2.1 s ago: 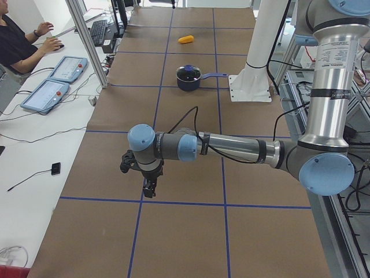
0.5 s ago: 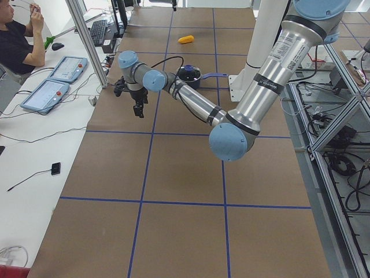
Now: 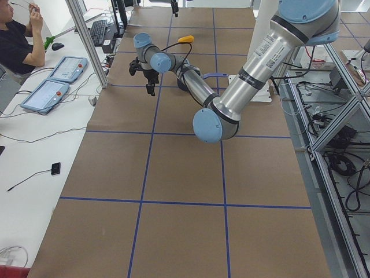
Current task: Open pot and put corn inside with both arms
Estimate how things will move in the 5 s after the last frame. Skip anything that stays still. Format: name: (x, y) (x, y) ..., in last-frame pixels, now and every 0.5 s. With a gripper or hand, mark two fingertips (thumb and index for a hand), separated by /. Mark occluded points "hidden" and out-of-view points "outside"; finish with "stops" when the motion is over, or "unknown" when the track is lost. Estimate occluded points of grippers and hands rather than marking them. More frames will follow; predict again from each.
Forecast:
yellow corn cob: (186, 39) hidden hidden hidden hidden hidden hidden hidden hidden (176, 37) (176, 37)
hand on the left: (32, 8)/(32, 3) (32, 8)/(32, 3) (31, 8)/(31, 3) (31, 7)/(30, 3) (32, 7)/(31, 4) (39, 10)/(40, 8) (46, 12)/(49, 13) (52, 16)/(55, 17) (57, 21)/(60, 22) (58, 28)/(61, 28) (43, 38)/(46, 38)
hand on the right: (32, 11)/(35, 8) (32, 11)/(34, 8) (31, 11)/(33, 8) (30, 11)/(32, 7) (31, 11)/(34, 8) (38, 14)/(41, 12) (46, 16)/(49, 16) (52, 21)/(56, 21) (58, 26)/(63, 26) (53, 28)/(57, 27) (8, 20)/(9, 12)
robot's left gripper: (154, 95)/(157, 84) (160, 81)/(165, 71) (168, 74)/(174, 65) (175, 70)/(181, 62) (177, 71)/(183, 62) (178, 71)/(183, 63) (178, 70)/(184, 61) (184, 69)/(190, 62) (185, 71)/(192, 64) (186, 73)/(192, 65) (186, 74)/(192, 67)
robot's right gripper: (177, 18)/(174, 14) (181, 28)/(179, 22) (185, 34)/(183, 29) (189, 40)/(186, 34) (192, 41)/(189, 36) (192, 42)/(190, 40) (189, 41)/(188, 39) (184, 40)/(182, 38) stops

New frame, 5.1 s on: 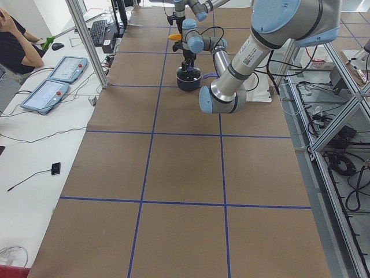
glass pot lid with blue knob: (188, 72) (189, 71) (181, 76) (172, 82) (162, 87) (154, 98) (146, 109) (150, 128) (157, 139) (165, 142) (168, 144)
yellow corn cob: (176, 37) (176, 37) hidden hidden hidden hidden (184, 69) (186, 75) (188, 78) stops
hand on the right: (1, 19)/(1, 10) (1, 20)/(2, 11) (1, 21)/(1, 14) (1, 23)/(1, 17) (1, 24)/(0, 20) outside outside outside outside outside outside
robot's left gripper: (186, 74)/(192, 67) (187, 73)/(191, 68) (186, 71)/(190, 66) (176, 74)/(181, 68) (160, 87)/(166, 81) (146, 100)/(154, 95) (139, 115)/(148, 109) (143, 133)/(152, 126) (154, 142)/(162, 134) (161, 145)/(168, 138) (166, 145)/(173, 138)
robot's right gripper: (183, 40)/(181, 38) (183, 40)/(181, 38) (181, 41)/(179, 39) (177, 47)/(176, 45) (180, 57)/(179, 55) (188, 68)/(186, 65) (193, 72)/(191, 70) (194, 70)/(190, 65) (187, 65)/(184, 60) (179, 56)/(176, 51) (179, 55)/(175, 50)

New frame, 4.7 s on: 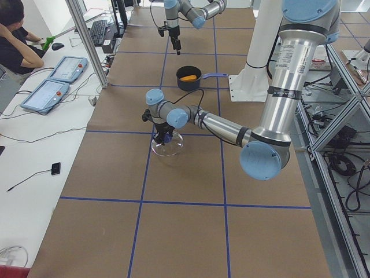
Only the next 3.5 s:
robot's left gripper: (163, 144)/(170, 137) (166, 145)/(173, 138) (164, 145)/(174, 134) (147, 148)/(158, 136) (141, 182)/(151, 165) (145, 201)/(154, 182) (145, 204)/(154, 185) (146, 205)/(154, 185)
robot's right gripper: (179, 55)/(175, 50) (179, 55)/(175, 50) (178, 55)/(175, 50) (171, 45)/(168, 40) (158, 22)/(158, 16) (158, 7)/(158, 0) (171, 10)/(172, 4) (175, 11)/(176, 5)

